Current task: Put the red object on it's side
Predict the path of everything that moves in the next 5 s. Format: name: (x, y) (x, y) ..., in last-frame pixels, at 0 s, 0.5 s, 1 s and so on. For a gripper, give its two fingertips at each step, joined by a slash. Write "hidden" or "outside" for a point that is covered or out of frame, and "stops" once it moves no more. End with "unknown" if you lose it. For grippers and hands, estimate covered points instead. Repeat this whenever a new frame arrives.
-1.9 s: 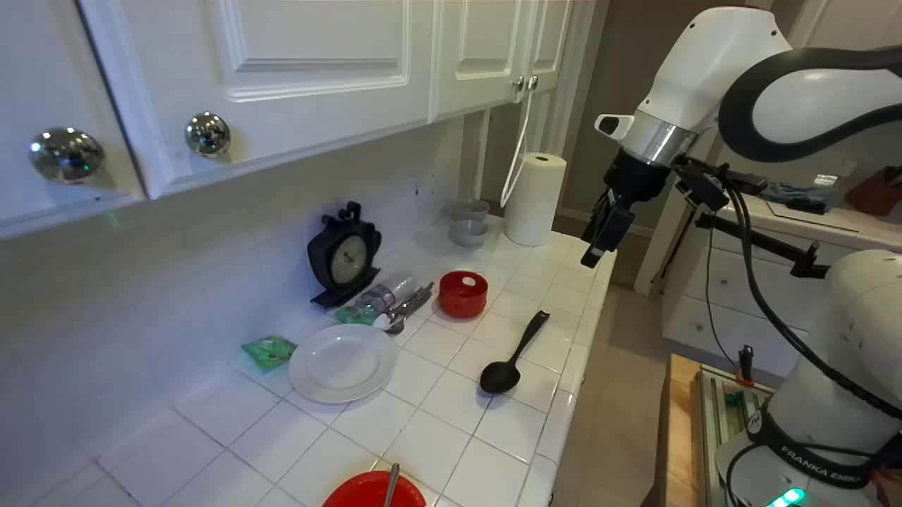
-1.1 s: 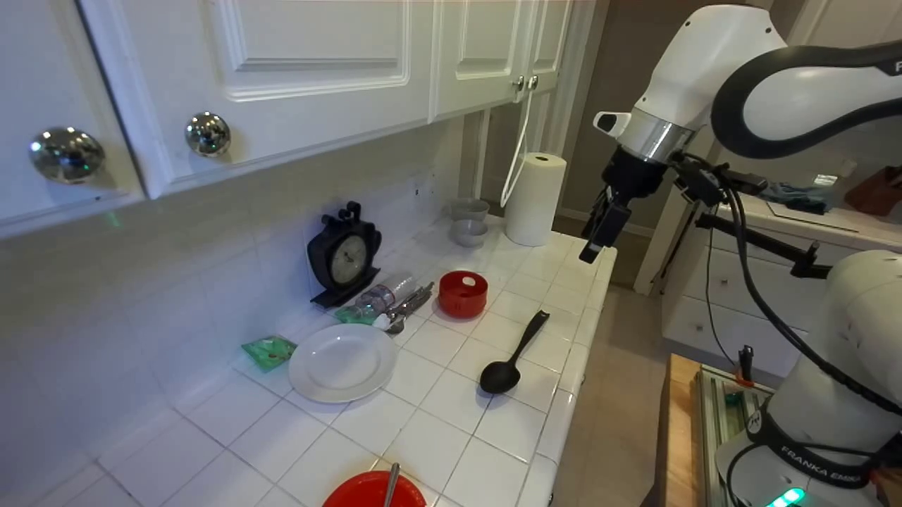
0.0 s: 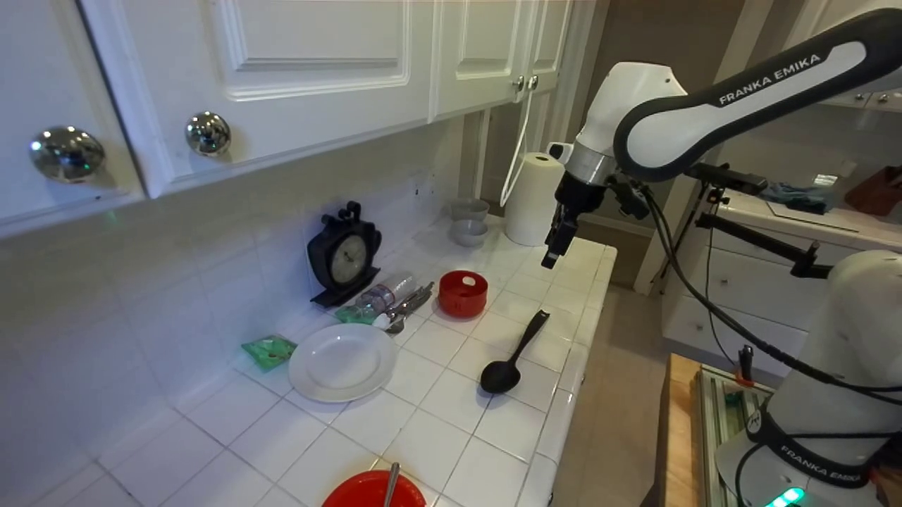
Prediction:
gripper: (549, 245)/(546, 265) (550, 244)/(547, 264) (527, 237)/(525, 257) (501, 260)/(503, 280) (493, 265)/(498, 289) (486, 275)/(491, 302) (483, 279)/(490, 308) (475, 291)/(482, 321) (471, 295)/(477, 323) stops

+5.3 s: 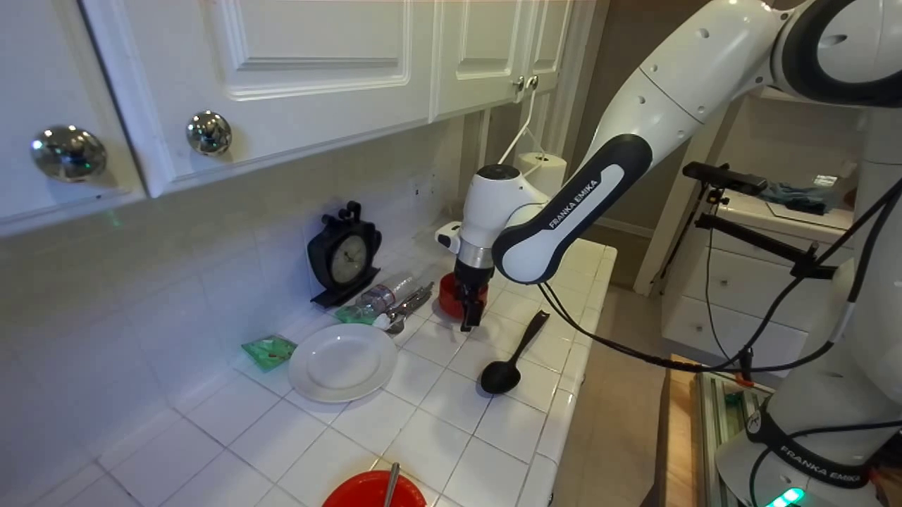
small deep red bowl: (462, 294) (464, 296) (466, 300) (468, 305) (468, 310) (464, 318) stops
gripper: (458, 300)/(465, 329) (460, 293)/(469, 322) (470, 308)/(478, 334) (468, 316)/(476, 341) (467, 320)/(479, 346) (466, 326)/(475, 351) (471, 332)/(476, 349) (481, 297)/(483, 324) (457, 313)/(461, 343) (454, 325)/(461, 357) (454, 321)/(460, 352)

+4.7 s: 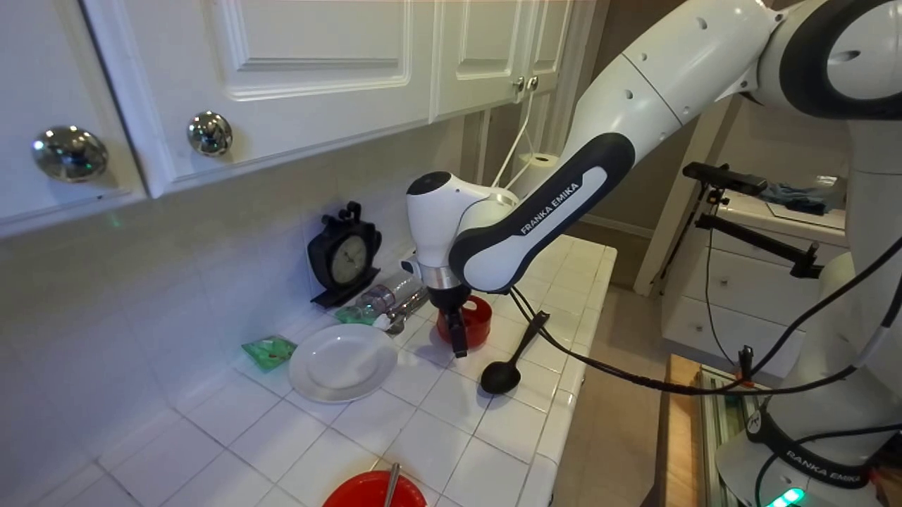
gripper: (454, 321)/(460, 353) (454, 321)/(461, 353) (449, 324)/(459, 354) (438, 327)/(454, 354) (438, 325)/(459, 349) (443, 315)/(471, 337) (457, 319)/(489, 337) stops

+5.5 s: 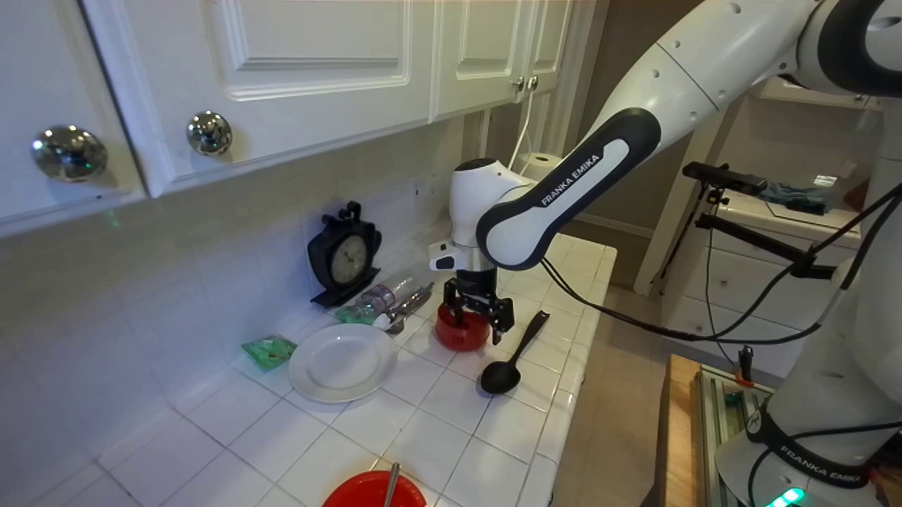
small deep red bowl: (462, 325) (457, 322) (454, 325) (453, 331) (452, 334) (452, 335) (452, 335) (451, 336) stops
gripper: (461, 324)/(495, 340) (460, 331)/(495, 346) (462, 343)/(497, 358) (465, 350)/(496, 369) (447, 328)/(475, 351) (434, 325)/(462, 349) (436, 332)/(465, 355) (436, 336)/(465, 359) (432, 337)/(461, 361) (431, 344)/(461, 367) (429, 348)/(460, 371)

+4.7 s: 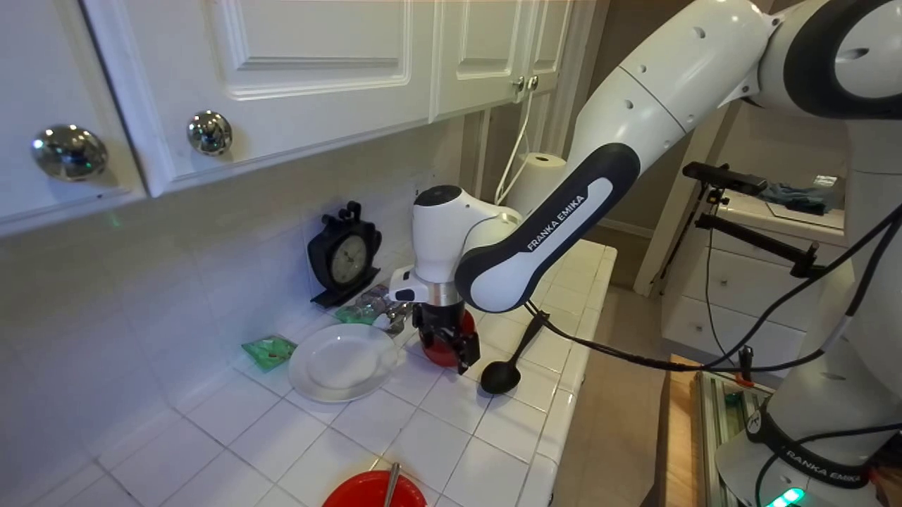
small deep red bowl: (448, 337) (442, 334) (435, 331) (436, 345) (441, 356) (439, 354) (437, 353) (437, 353) (443, 348) (458, 336) (465, 331)
gripper: (430, 345)/(461, 369) (429, 351)/(461, 373) (429, 358)/(461, 380) (429, 359)/(462, 380) (427, 358)/(461, 379) (414, 342)/(448, 364) (411, 332)/(444, 355) (411, 347)/(444, 370) (423, 353)/(458, 372) (449, 335)/(483, 350) (455, 325)/(489, 339)

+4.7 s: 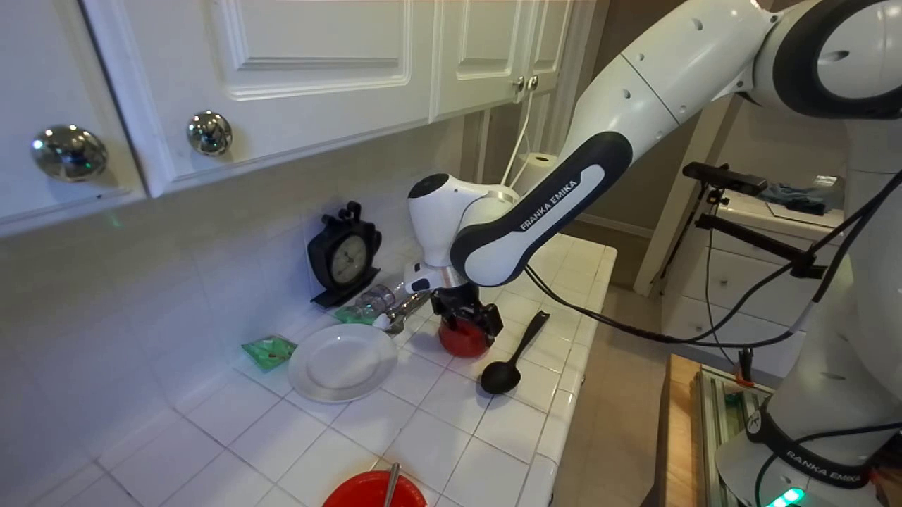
gripper: (455, 328)/(489, 342) (447, 319)/(480, 335) (443, 318)/(475, 336) (446, 323)/(478, 341) (446, 332)/(478, 350) (449, 340)/(481, 358) (451, 344)/(482, 363) (452, 345)/(482, 366) (455, 351)/(482, 376) (455, 355)/(479, 381) (450, 355)/(468, 385)

